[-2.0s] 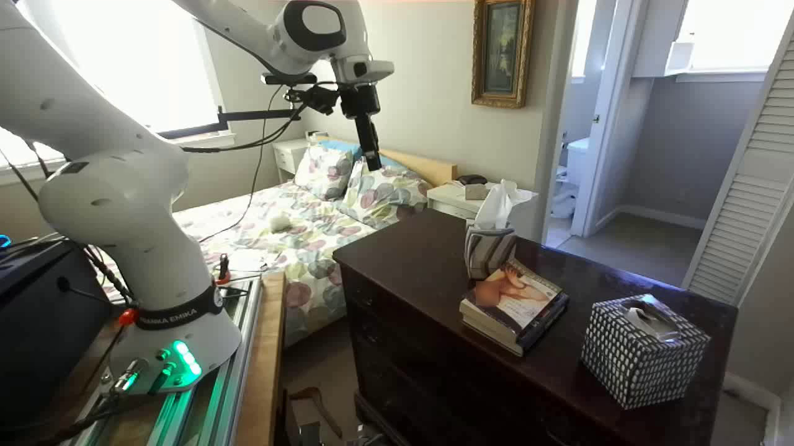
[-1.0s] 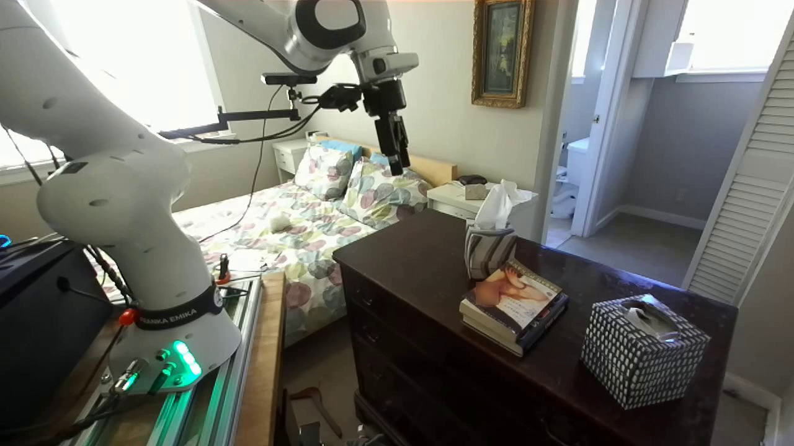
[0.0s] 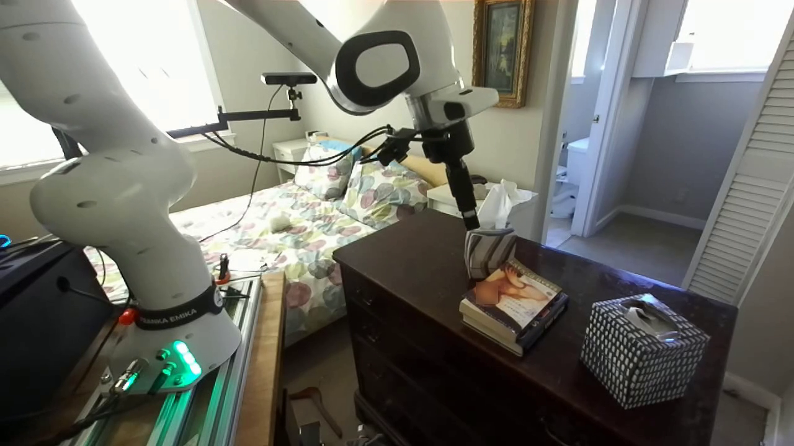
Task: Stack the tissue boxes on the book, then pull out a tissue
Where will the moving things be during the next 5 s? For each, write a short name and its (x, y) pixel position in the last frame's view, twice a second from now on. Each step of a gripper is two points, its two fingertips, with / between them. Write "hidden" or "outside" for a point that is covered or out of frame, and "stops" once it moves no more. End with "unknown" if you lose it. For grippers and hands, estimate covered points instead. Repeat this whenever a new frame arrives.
checkered tissue box: (644, 351) (644, 351) (644, 351) (644, 351) (644, 351) (644, 351) (644, 351) (644, 351) (641, 346) (630, 330) (613, 300)
gripper: (475, 228)/(469, 210) (479, 231)/(473, 212) (500, 238)/(492, 217) (538, 255)/(518, 230) (584, 270)/(550, 247) (619, 295)/(580, 270) (637, 305)/(597, 279) (645, 314)/(605, 288) (625, 313)/(606, 299) (628, 294)/(624, 291) (623, 262)/(622, 262)

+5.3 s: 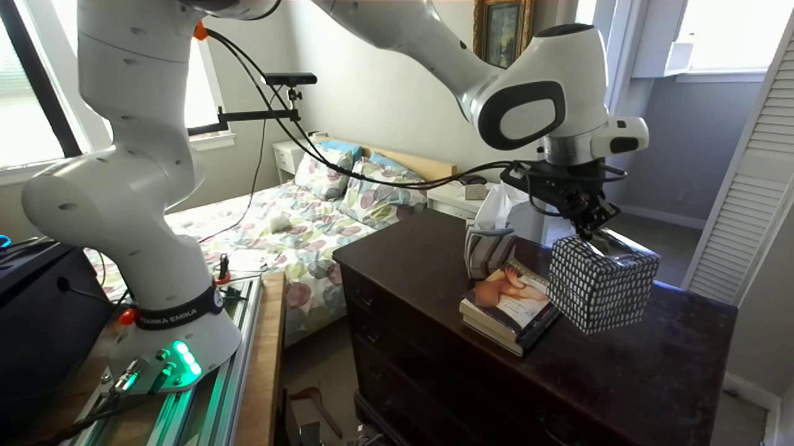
checkered tissue box: (602, 280) (549, 274) (510, 270) stops
gripper: (586, 242)/(585, 241) (526, 228)/(525, 228) (496, 244)/(490, 240) (508, 231)/(482, 222) (512, 223)/(480, 209) (505, 235)/(485, 218) (466, 215)/(458, 202) (456, 217)/(454, 203) (467, 234)/(465, 217) (480, 243)/(477, 224) (486, 245)/(481, 227)

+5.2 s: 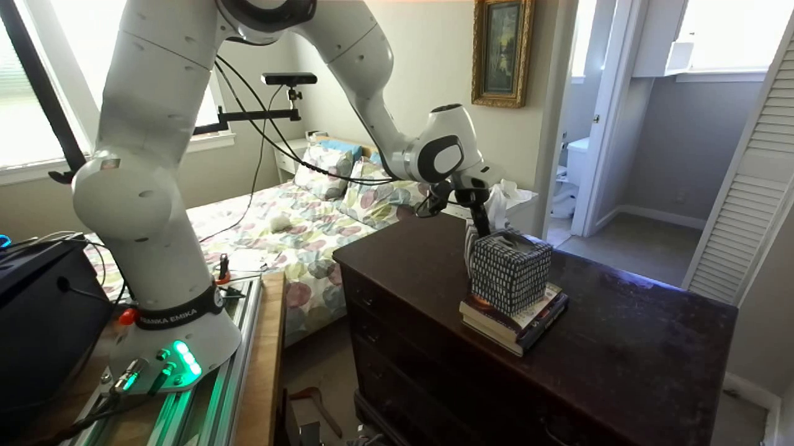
striped tissue box: (490, 251) (491, 251) (484, 246) (489, 228) (497, 207) (504, 187) (505, 192) (506, 199) (507, 205) (513, 212) (517, 216)
white tissue: (501, 206) (502, 206) (501, 204) (508, 185) (516, 163) (524, 141) (528, 142) (531, 144) (534, 147) (538, 153) (541, 158)
gripper: (489, 246)/(483, 228) (492, 248)/(487, 235) (489, 244)/(487, 238) (491, 232)/(490, 231) (502, 202)/(501, 201) (517, 184)/(516, 183) (528, 173)/(527, 173) (532, 179)/(530, 178) (532, 195)/(530, 195) (540, 202)/(538, 201) (544, 206)/(543, 206)

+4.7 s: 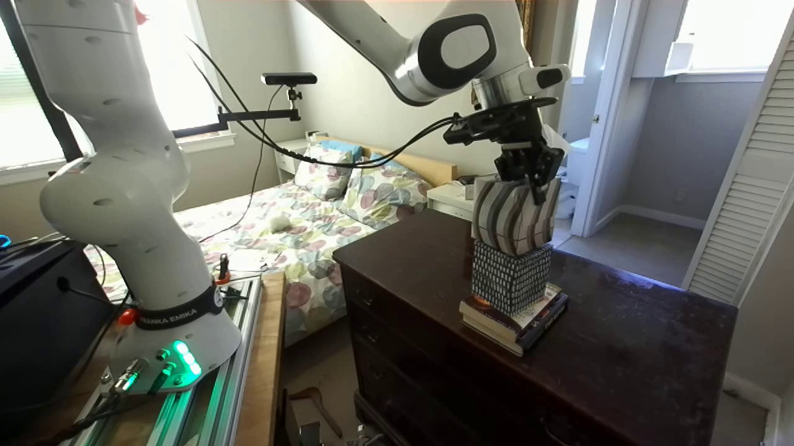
gripper: (542, 203)/(540, 203) (545, 207)/(543, 207) (552, 208)/(540, 207) (564, 202)/(534, 200) (565, 202)/(536, 200) (572, 196)/(532, 192) (576, 196)/(540, 189) (574, 190)/(543, 181) (572, 170)/(543, 160) (568, 148)/(542, 136) (555, 146)/(535, 130)

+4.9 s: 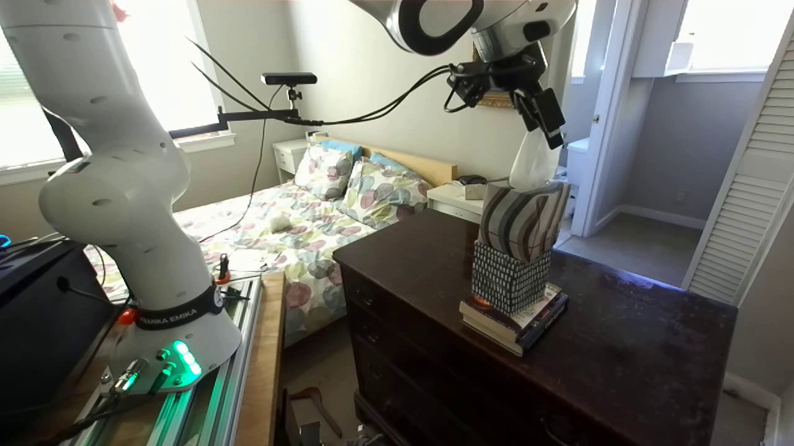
white tissue: (535, 161) (533, 163) (532, 164) (532, 164) (532, 164) (538, 154) (544, 144) (549, 133) (547, 123) (535, 103) (508, 79)
gripper: (557, 146)/(536, 130) (552, 152)/(534, 133) (547, 151)/(532, 131) (548, 150)/(534, 133) (547, 154)/(542, 147) (550, 134)/(550, 134) (555, 118)/(555, 118) (561, 98)/(560, 98) (560, 82)/(560, 82) (552, 45)/(552, 45) (521, 27)/(521, 26)

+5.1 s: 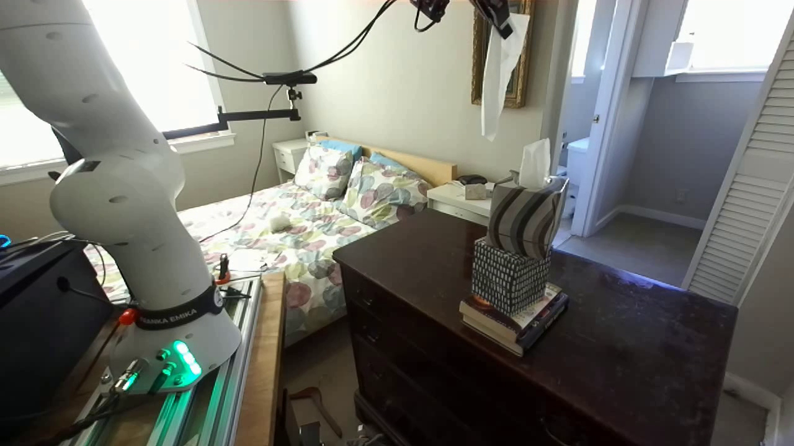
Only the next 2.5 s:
white tissue: (501, 73) (483, 123) (467, 171) (452, 219) (418, 287) (418, 287)
gripper: (509, 35)/(509, 35) (489, 85)/(489, 84) (484, 143)/(483, 143) (474, 174)/(472, 172) (478, 170)/(468, 163) (493, 142)/(479, 135)

